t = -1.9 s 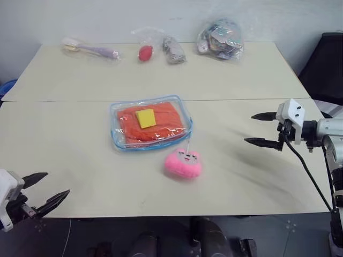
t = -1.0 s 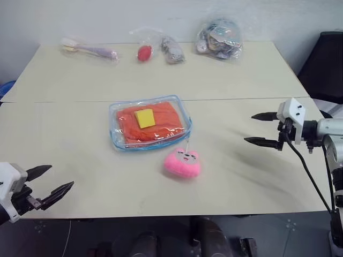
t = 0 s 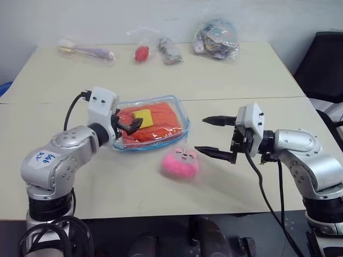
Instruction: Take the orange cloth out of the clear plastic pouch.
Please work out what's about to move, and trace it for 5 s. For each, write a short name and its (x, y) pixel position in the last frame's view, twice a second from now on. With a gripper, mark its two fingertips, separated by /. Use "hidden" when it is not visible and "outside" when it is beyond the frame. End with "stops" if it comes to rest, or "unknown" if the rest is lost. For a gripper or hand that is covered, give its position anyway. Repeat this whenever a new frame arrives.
yellow foam wedge block: (143, 118) (138, 119) (128, 119) (117, 117) (106, 115) (104, 114) (105, 113) (107, 113) (90, 116) (61, 122) (32, 128)
clear plastic pouch with blue trim: (148, 123) (143, 125) (137, 127) (133, 127) (129, 128) (129, 127) (131, 127) (134, 126) stops
orange cloth: (147, 124) (142, 125) (136, 127) (132, 128) (128, 128) (128, 128) (130, 127) stops
pink plush charm: (181, 163) (176, 163) (172, 163) (169, 164) stops
left gripper: (121, 110)/(143, 118) (78, 117)/(101, 134) (64, 122)/(86, 143) (68, 121)/(91, 142) (72, 120)/(95, 142) (82, 114)/(104, 135) (89, 108)/(110, 126) (96, 102)/(115, 117) (81, 106)/(99, 119) (51, 118)/(69, 126) (21, 129)/(39, 133)
right gripper: (202, 120)/(194, 147) (163, 118)/(150, 137) (141, 113)/(128, 127) (135, 113)/(124, 123) (130, 113)/(120, 120) (130, 105)/(120, 113) (143, 97)/(133, 112) (156, 89)/(145, 112) (160, 91)/(151, 116) (159, 98)/(152, 125) (158, 105)/(154, 134)

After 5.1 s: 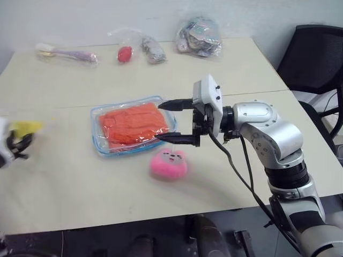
yellow foam wedge block: (26, 129) (12, 159) (4, 176) hidden (5, 174) (6, 174) hidden (5, 175) hidden hidden hidden
clear plastic pouch with blue trim: (134, 126) (138, 125) (142, 124) (142, 124) (143, 124) (144, 124) (145, 138) (146, 141) (147, 141) (150, 140) (151, 140)
orange cloth: (133, 126) (138, 125) (141, 124) (142, 124) (142, 124) (144, 124) (145, 137) (146, 140) (148, 140) (150, 140) (151, 139)
pink plush charm: (168, 164) (172, 163) (174, 163) (175, 163) (175, 163) (176, 163) (184, 175) (185, 178) (186, 178) (188, 178) (189, 179)
left gripper: (15, 131)/(33, 134) outside outside outside (117, 133)/(123, 154) (121, 145)/(122, 148) (118, 156)/(117, 159) (120, 159)/(118, 169) (128, 148)/(130, 170) (155, 145)/(159, 167) (172, 158)/(174, 179)
right gripper: (158, 107)/(154, 136) (166, 114)/(164, 140) (182, 121)/(180, 146) (199, 131)/(197, 157) (210, 136)/(207, 162) (211, 137)/(208, 163) (215, 150)/(218, 178) (216, 150)/(220, 179) (217, 145)/(221, 174) (218, 142)/(220, 170) (218, 141)/(219, 170)

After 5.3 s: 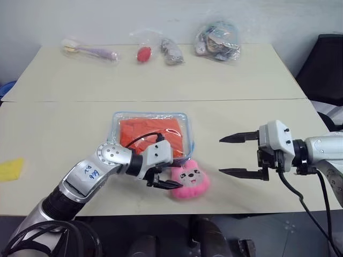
clear plastic pouch with blue trim: (152, 140) (150, 140) (149, 141) (148, 142) (148, 142) (157, 139) (165, 137) (169, 140) stops
orange cloth: (151, 139) (150, 139) (149, 140) (148, 142) (149, 142) (158, 138) (166, 136) (170, 139) stops
pink plush charm: (190, 179) (186, 183) (178, 187) (170, 190) (167, 189) (145, 183) (120, 176) (102, 171) (107, 170) stops
left gripper: (182, 166)/(183, 186) (179, 177)/(180, 189) (170, 185)/(171, 191) (163, 188)/(164, 194) (159, 187)/(161, 193) (136, 181)/(138, 187) (110, 174)/(113, 180) (92, 167)/(96, 177) (102, 152)/(108, 173) (122, 140)/(125, 166) (134, 139)/(135, 160)
right gripper: (219, 141)/(218, 170) (213, 140)/(212, 169) (199, 143)/(199, 171) (182, 151)/(184, 171) (181, 155)/(183, 165) (193, 150)/(195, 156) (204, 146)/(207, 149) (210, 145)/(212, 154) (209, 141)/(210, 164) (206, 142)/(205, 172) (204, 144)/(202, 174)

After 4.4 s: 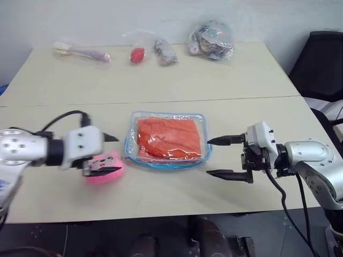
clear plastic pouch with blue trim: (168, 140) (170, 140) (171, 139) (182, 137) (190, 135) (192, 135) (193, 135) (195, 138) (196, 139) (193, 132) (193, 132)
orange cloth: (168, 140) (169, 140) (171, 139) (181, 136) (187, 135) (188, 135) (188, 135) (192, 138) (201, 143) (239, 138) (283, 117)
pink plush charm: (105, 168) (106, 168) (106, 168) (118, 168) (127, 166) (131, 165) (133, 164) (140, 162) (150, 158) stops
left gripper: (120, 140)/(123, 168) (132, 140)/(133, 161) (141, 142)/(141, 152) (155, 138)/(155, 141) (164, 136)/(165, 140) (167, 135)/(168, 138) (170, 134)/(171, 137) (175, 138)/(175, 141) (177, 139)/(176, 142) (169, 135)/(168, 142) (154, 130)/(158, 148)
right gripper: (206, 142)/(206, 172) (204, 144)/(203, 174) (203, 145)/(201, 175) (194, 153)/(194, 164) (199, 149)/(191, 158) (199, 148)/(190, 156) (193, 147)/(189, 155) (190, 148)/(192, 154) (204, 145)/(207, 149) (256, 118)/(262, 126) (290, 121)/(293, 127)

